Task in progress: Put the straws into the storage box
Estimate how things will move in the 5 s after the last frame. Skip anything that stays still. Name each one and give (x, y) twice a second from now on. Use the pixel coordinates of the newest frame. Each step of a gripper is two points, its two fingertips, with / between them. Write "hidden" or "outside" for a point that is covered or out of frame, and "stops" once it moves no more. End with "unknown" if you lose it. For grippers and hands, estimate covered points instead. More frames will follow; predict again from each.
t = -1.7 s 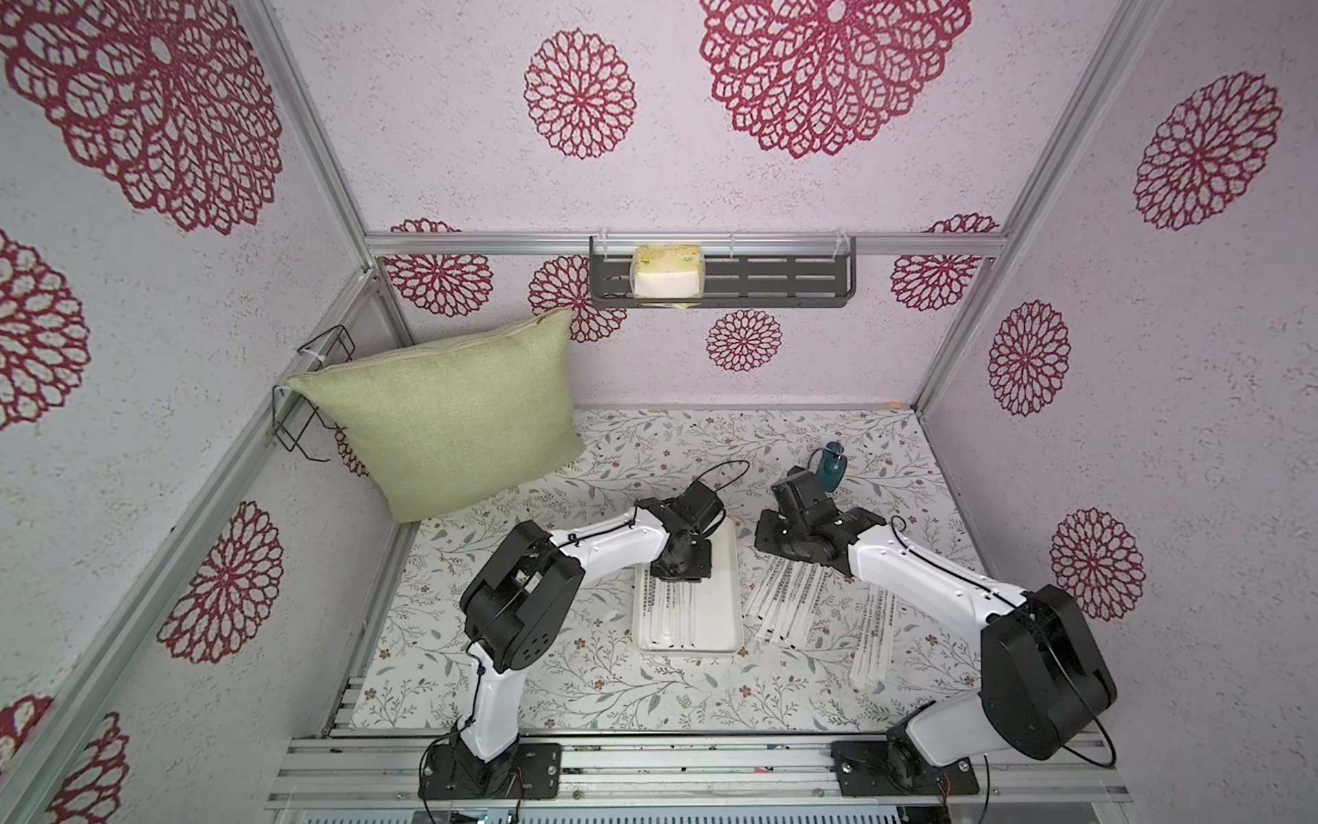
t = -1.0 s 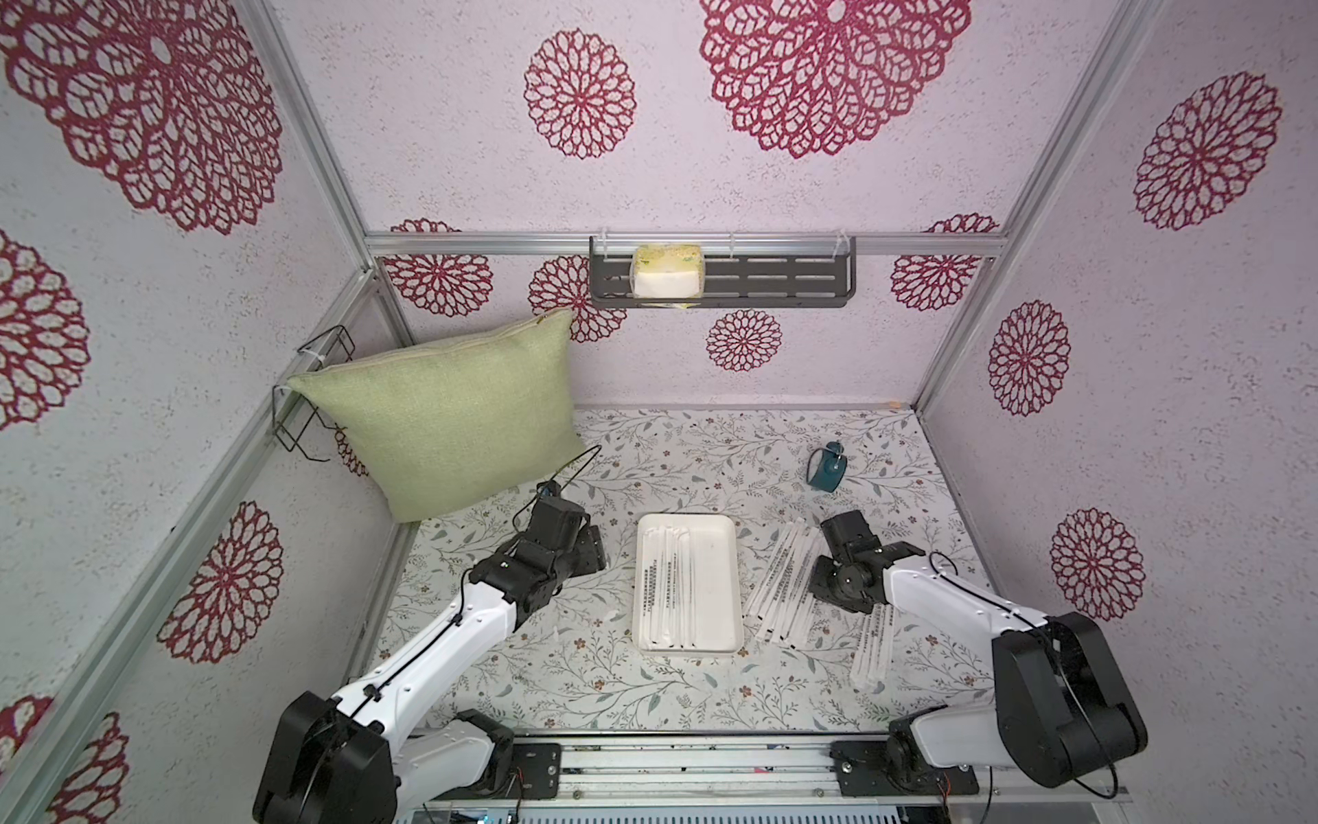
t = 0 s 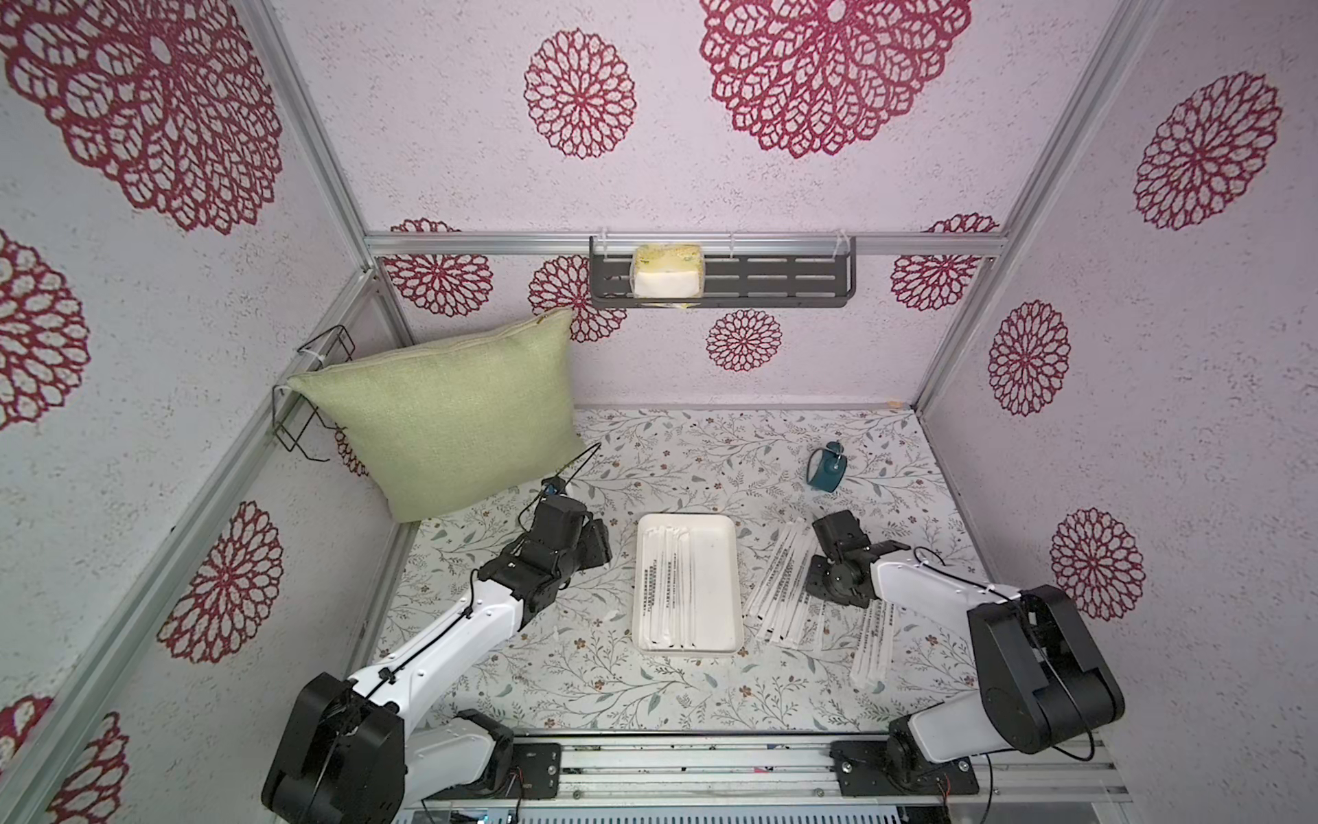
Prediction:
paper-wrapped straw: (809, 595) (742, 571) (702, 569) (696, 581) stops
paper-wrapped straw: (801, 591) (801, 591) (801, 591) (801, 591) (801, 591) (801, 591) (801, 591) (783, 576) (701, 583) (684, 585) (684, 585)
robot's left gripper: (574, 539)/(607, 531) (578, 544)/(607, 537) (597, 562)/(620, 554) (606, 566)/(628, 559) (606, 567)/(628, 559) (618, 526)/(656, 527) (646, 545)/(683, 552) (618, 551)/(652, 551) (596, 555)/(628, 547) (597, 559)/(628, 550) (596, 545)/(628, 538)
robot's right gripper: (824, 587)/(828, 588) (798, 560)/(801, 561) (706, 577)/(709, 578) (698, 581)/(700, 582) (691, 577)/(697, 579) (783, 564)/(798, 571) (812, 593)/(828, 600) (820, 589)/(823, 591) (699, 576)/(702, 576) (696, 586)/(702, 586) (716, 566)/(729, 569)

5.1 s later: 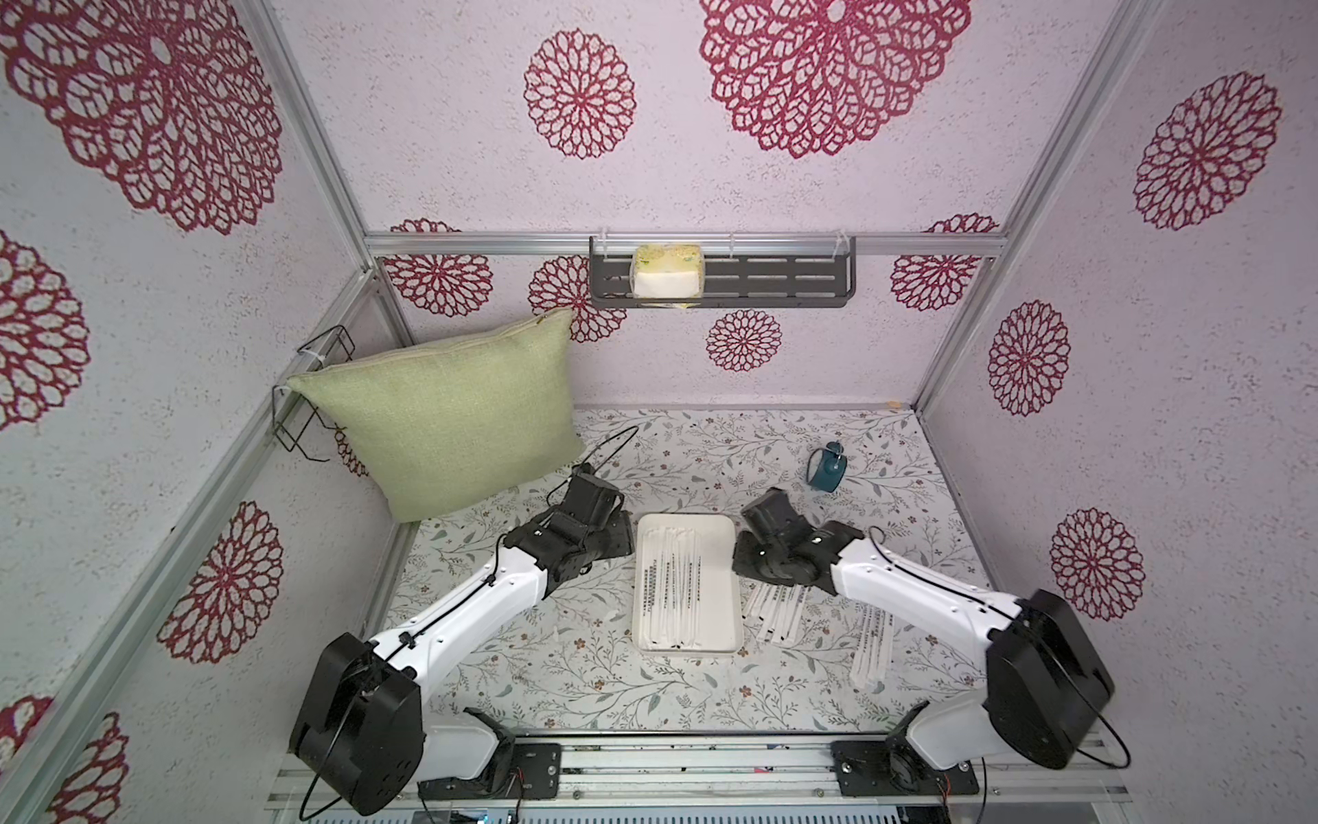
paper-wrapped straw: (793, 587) (793, 587) (794, 589) (781, 575) (725, 584) (701, 586) stops
robot's left gripper: (599, 536)/(633, 531) (668, 555)/(702, 561) (665, 559)/(699, 565) (612, 552)/(644, 549) (600, 560)/(631, 551) (603, 558)/(634, 549) (603, 540)/(636, 535) (669, 555)/(702, 559) (667, 555)/(700, 560) (654, 558)/(687, 562) (643, 558)/(675, 561)
robot's right gripper: (736, 559)/(750, 563) (806, 595)/(820, 600) (801, 593)/(812, 598) (788, 575)/(792, 576) (706, 589)/(710, 589) (699, 590)/(704, 592) (733, 559)/(745, 564) (790, 576)/(802, 581) stops

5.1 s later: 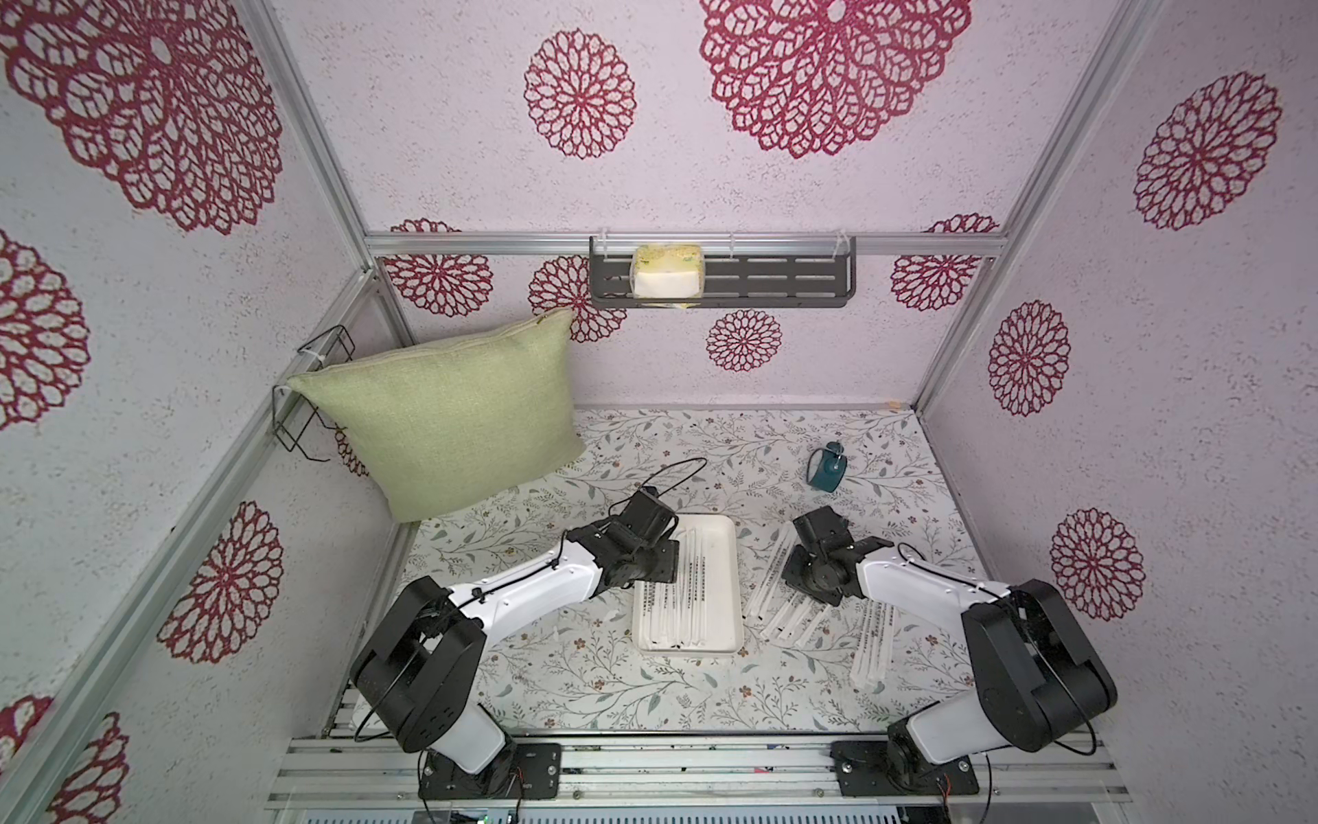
paper-wrapped straw: (785, 583) (770, 575) (704, 585) stops
paper-wrapped straw: (778, 577) (778, 577) (778, 577) (778, 577) (778, 577) (778, 577) (786, 579) (775, 575) (730, 586) (715, 589) (715, 589)
robot's left gripper: (642, 557)/(675, 560) (618, 556)/(650, 555) (602, 561)/(633, 554) (606, 560)/(637, 554) (611, 543)/(644, 541) (663, 555)/(695, 559) (660, 558)/(692, 562) (615, 555)/(647, 553) (602, 556)/(634, 549) stops
robot's right gripper: (791, 577)/(804, 583) (773, 564)/(777, 565) (709, 572)/(712, 573) (709, 578)/(715, 579) (737, 550)/(750, 555) (776, 572)/(784, 575) (787, 582)/(797, 585) (767, 560)/(769, 560) (720, 589)/(722, 589) (716, 593)/(721, 594) (721, 565)/(733, 568)

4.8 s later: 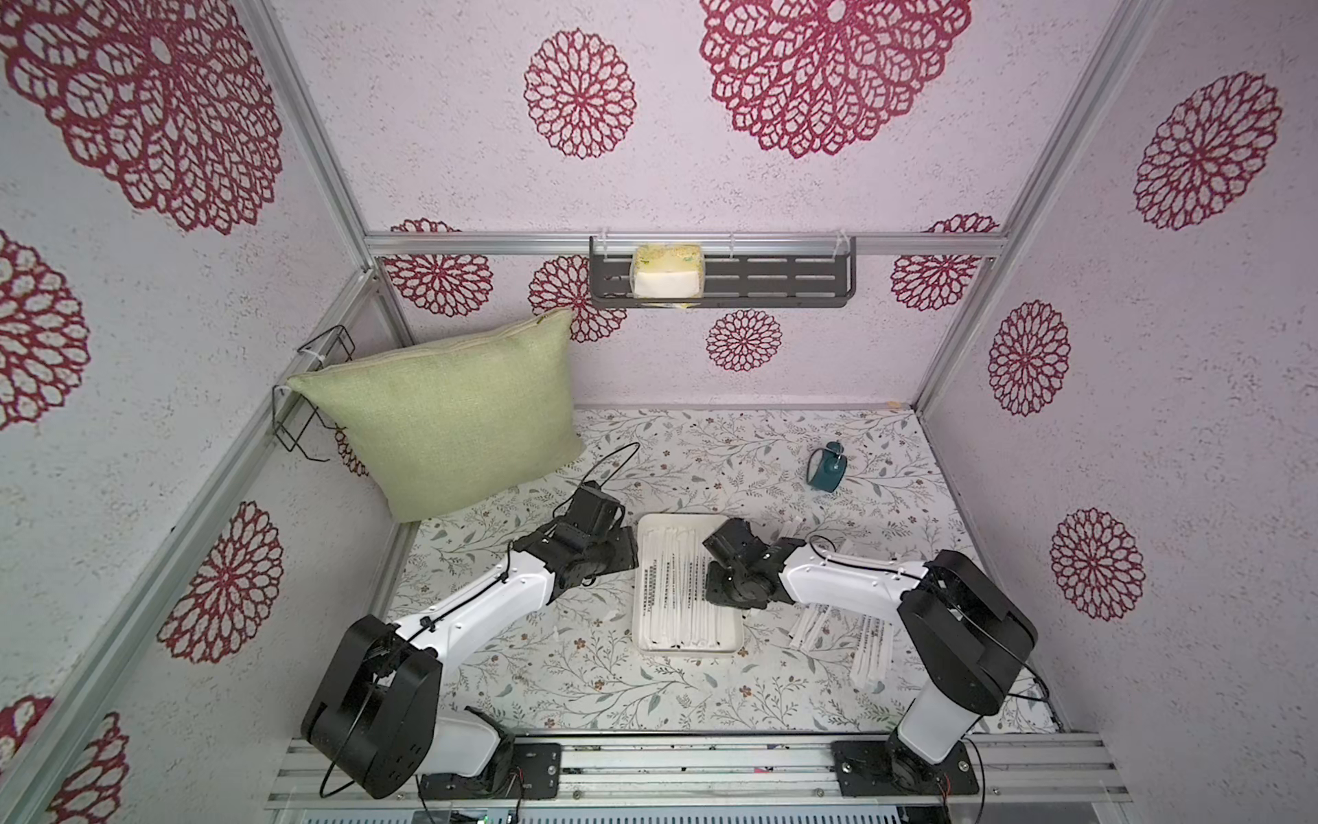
paper-wrapped straw: (770, 573) (770, 573) (770, 573) (776, 572) (743, 551) (720, 561) (724, 579) stops
paper-wrapped straw: (766, 571) (766, 571) (766, 571) (766, 571) (766, 571) (766, 571) (766, 571) (766, 571) (766, 571) (760, 571) (739, 553)
robot's left gripper: (605, 554)/(637, 547) (617, 535)/(649, 531) (635, 549)/(667, 548) (634, 550)/(666, 548) (608, 548)/(640, 543) (601, 552)/(633, 545) (601, 552)/(633, 545) (602, 551)/(634, 545) (602, 551)/(634, 544) (632, 549)/(665, 548) (592, 551)/(624, 544)
robot's right gripper: (715, 591)/(724, 592) (780, 556)/(795, 563) (772, 571)/(787, 577) (778, 576)/(783, 578) (751, 550)/(754, 551) (727, 579)/(730, 580) (725, 582)/(730, 582) (726, 589)/(732, 590) (725, 565)/(738, 567) (757, 562)/(772, 566) (760, 556)/(764, 557)

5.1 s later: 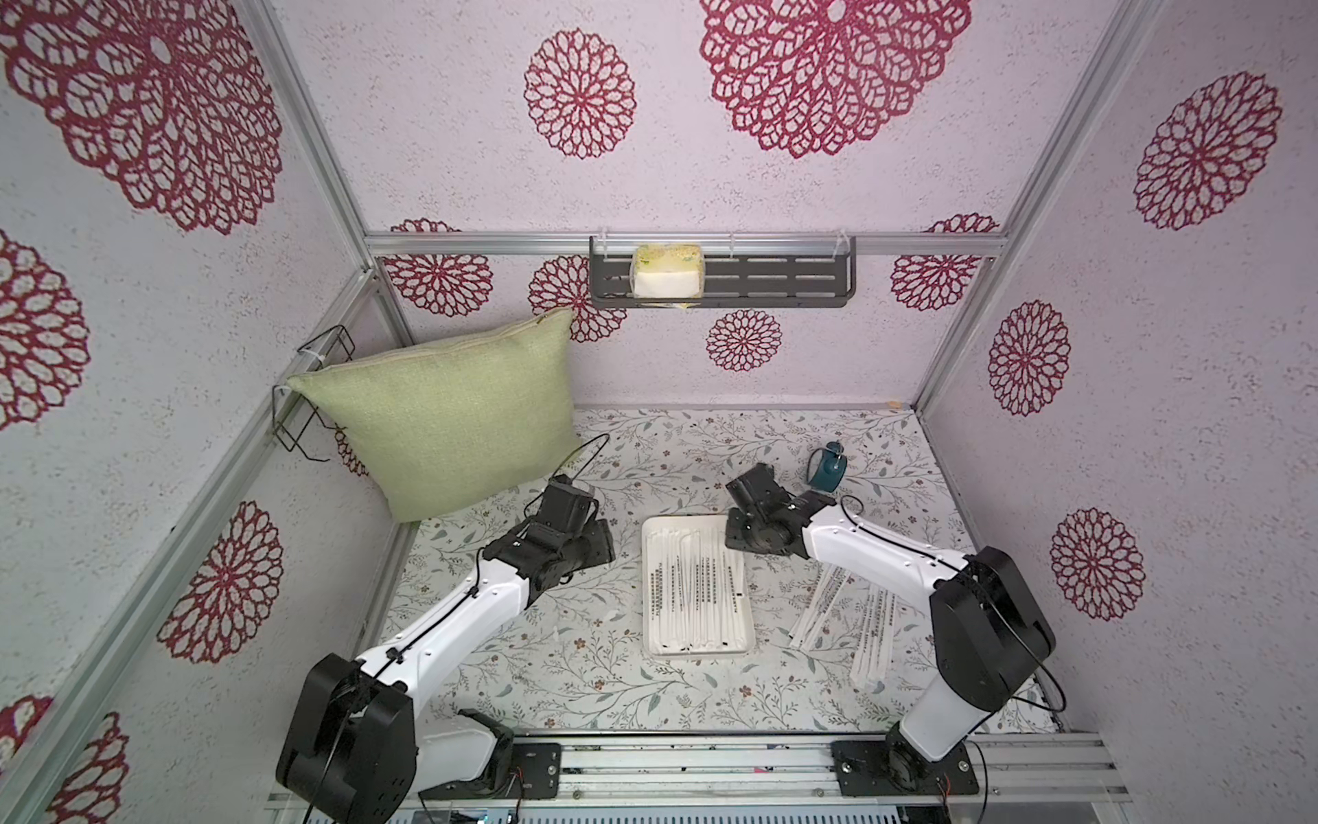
paper-wrapped straw: (731, 546) (675, 574) (656, 584) stops
paper-wrapped straw: (824, 606) (824, 606) (824, 606) (824, 606) (824, 606) (826, 609) (809, 600) (761, 572) (713, 544) (667, 585) (663, 587)
paper-wrapped straw: (818, 602) (818, 602) (818, 602) (818, 602) (818, 602) (802, 596) (787, 591) stops
paper-wrapped straw: (813, 599) (813, 599) (813, 599) (813, 599) (813, 599) (797, 593) (781, 587) stops
robot's left gripper: (579, 547)/(611, 539) (564, 555)/(596, 543) (566, 559)/(597, 548) (566, 544)/(599, 534) (683, 553)/(717, 558) (682, 553)/(715, 559) (668, 550)/(702, 554) (652, 554)/(686, 556) (592, 549)/(624, 540) (583, 566)/(615, 556) (582, 567)/(614, 557)
robot's right gripper: (739, 535)/(742, 536) (656, 574)/(659, 575) (650, 584)/(655, 585) (679, 561)/(692, 564) (818, 605)/(833, 612) (790, 589)/(802, 593) (826, 590)/(844, 598) (836, 605)/(841, 608) (711, 548)/(715, 548) (666, 593)/(670, 593) (654, 596)/(664, 597)

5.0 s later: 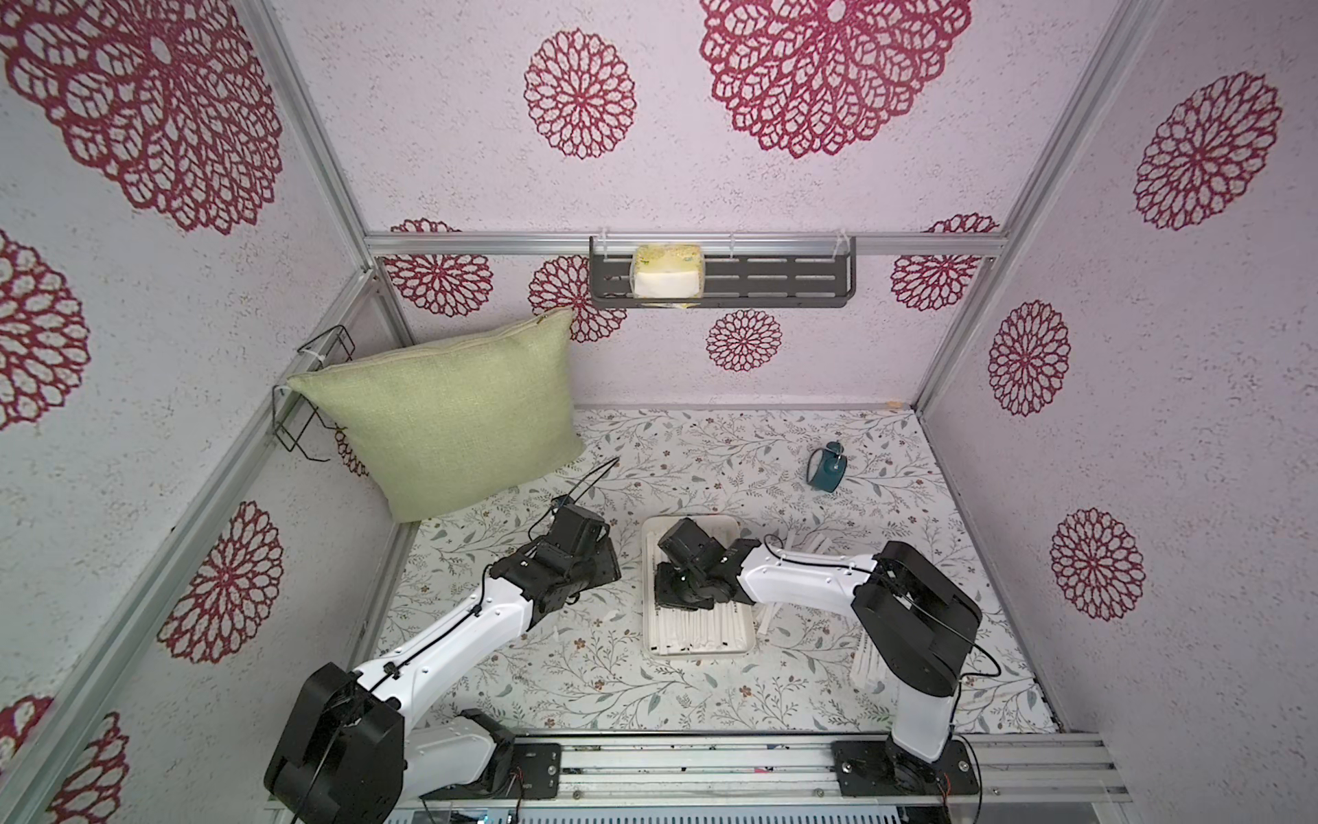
paper-wrapped straw: (787, 591) (787, 591) (787, 591) (790, 590) (793, 589) (802, 589) (780, 555) (735, 563) (687, 578) (671, 583) (671, 583)
robot's left gripper: (582, 567)/(614, 557) (605, 547)/(638, 541) (682, 559)/(715, 564) (680, 558)/(713, 563) (635, 548)/(669, 548) (633, 554)/(665, 553) (625, 551)/(658, 549) (591, 562)/(623, 554) (589, 568)/(622, 559) (589, 566)/(622, 558) (659, 555)/(692, 556)
robot's right gripper: (654, 596)/(664, 597) (737, 559)/(749, 564) (797, 580)/(810, 586) (797, 580)/(805, 584) (806, 577)/(818, 582) (803, 580)/(813, 585) (797, 557)/(799, 557) (681, 580)/(684, 580) (672, 589)/(676, 589) (672, 578)/(685, 580) (789, 572)/(802, 578)

